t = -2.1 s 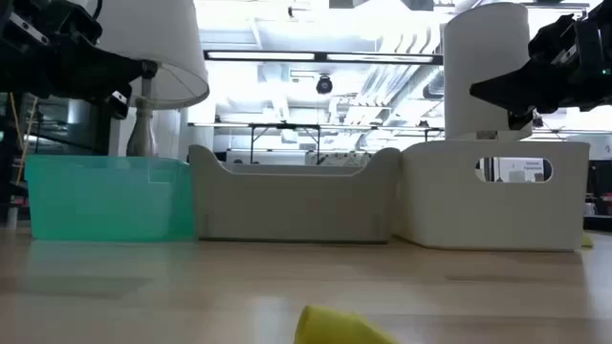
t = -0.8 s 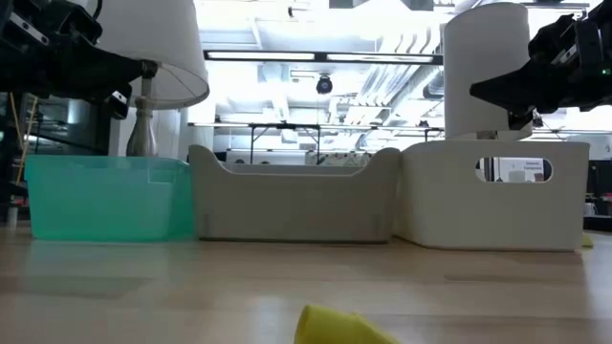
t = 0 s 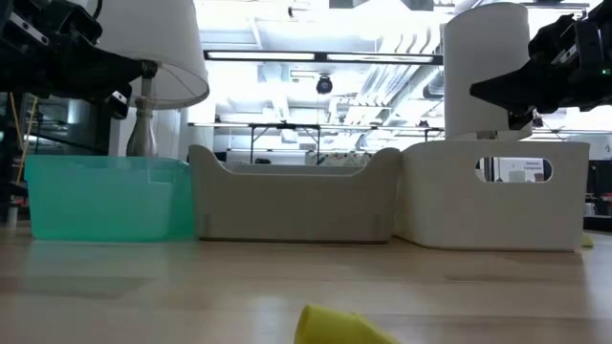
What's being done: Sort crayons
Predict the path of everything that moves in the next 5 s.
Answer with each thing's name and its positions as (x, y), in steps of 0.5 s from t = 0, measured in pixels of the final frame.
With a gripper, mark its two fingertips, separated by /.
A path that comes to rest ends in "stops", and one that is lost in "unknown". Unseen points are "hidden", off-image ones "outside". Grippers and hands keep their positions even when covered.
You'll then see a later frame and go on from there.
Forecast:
white bin with handle slots: (491, 195) (491, 195) (491, 195) (491, 195) (491, 195) (491, 195) (491, 195) (491, 195) (503, 195) (509, 195) (509, 195)
robot's right gripper: (470, 93)/(470, 93) (470, 93)/(470, 93) (472, 56)/(472, 56) (447, 10)/(447, 10) (429, 149)/(434, 150) (451, 199)/(468, 200) (453, 223)/(467, 222) (457, 227)/(467, 225) (467, 217)/(468, 217) (393, 72)/(393, 73) (371, 6)/(371, 6)

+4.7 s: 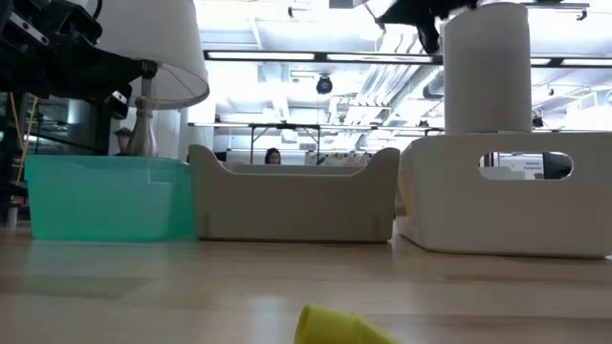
robot's left gripper: (147, 71)/(147, 71) (147, 71)/(147, 71) (147, 71)/(147, 71) (147, 71)/(147, 71) (161, 35)/(161, 35) (221, 32)/(221, 32) (204, 95)/(206, 92) (178, 177)/(190, 174) (191, 204)/(200, 205) (185, 218)/(193, 221) (187, 223)/(188, 223)
robot's right gripper: (374, 15)/(374, 15) (366, 9)/(366, 9) (329, 119)/(329, 119) (324, 137)/(324, 149) (332, 69)/(333, 85) (389, 39)/(393, 53) (412, 62)/(416, 78) (403, 55)/(407, 72) stops

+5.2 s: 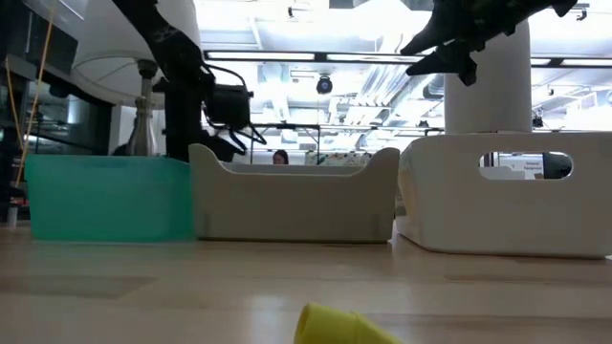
robot's left gripper: (189, 210)/(189, 210) (242, 37)/(242, 37) outside (284, 104)/(284, 104) (280, 162)/(278, 158) (269, 43)/(270, 25) outside (246, 0)/outside (246, 2)/outside (245, 6)/outside (245, 7)/outside
robot's right gripper: (402, 55)/(407, 72) (391, 17)/(393, 38) outside outside outside/(388, 4) outside/(388, 5) outside/(388, 5) outside outside outside outside

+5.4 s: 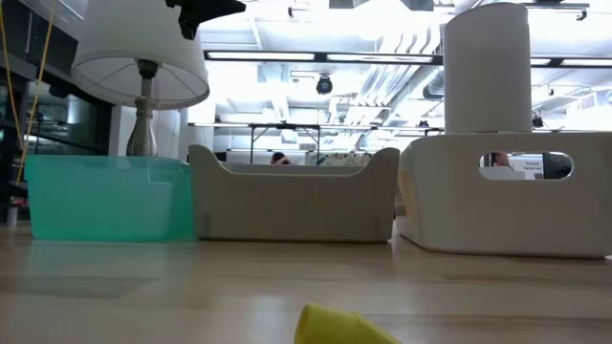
dark crayon: hidden hidden (585, 37) hidden hidden (290, 59) hidden hidden hidden hidden hidden
robot's left gripper: (245, 7)/outside (245, 9)/outside (242, 10)/outside outside outside outside outside outside outside outside outside
robot's right gripper: outside outside (584, 47)/(584, 48) outside outside (298, 136)/(298, 136) (305, 214)/(306, 214) (313, 223)/(313, 221) (311, 180)/(310, 177) (382, 67)/(386, 79) outside

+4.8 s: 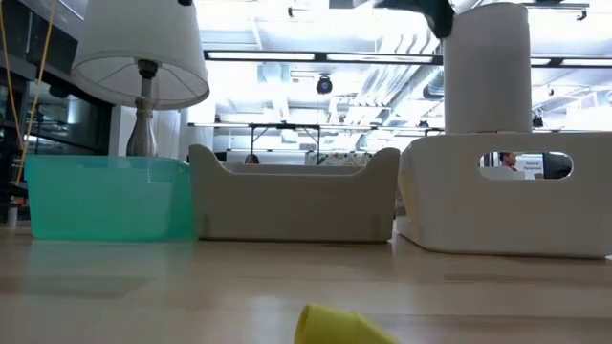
robot's right gripper: outside/(371, 0) outside outside outside outside outside/(373, 5) stops

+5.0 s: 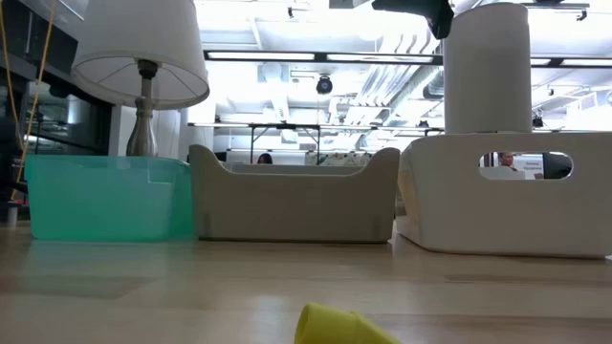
dark crayon: hidden hidden hidden hidden (299, 54) (299, 165) hidden hidden hidden hidden hidden
robot's left gripper: outside outside outside outside (297, 73)/(297, 73) (291, 184)/(291, 184) (290, 218)/(290, 218) (289, 220)/(287, 223) (288, 218)/(283, 226) (303, 177)/(297, 178) (285, 68)/(285, 51)
robot's right gripper: outside/(373, 6) outside/(373, 6) outside outside outside outside outside outside outside outside outside

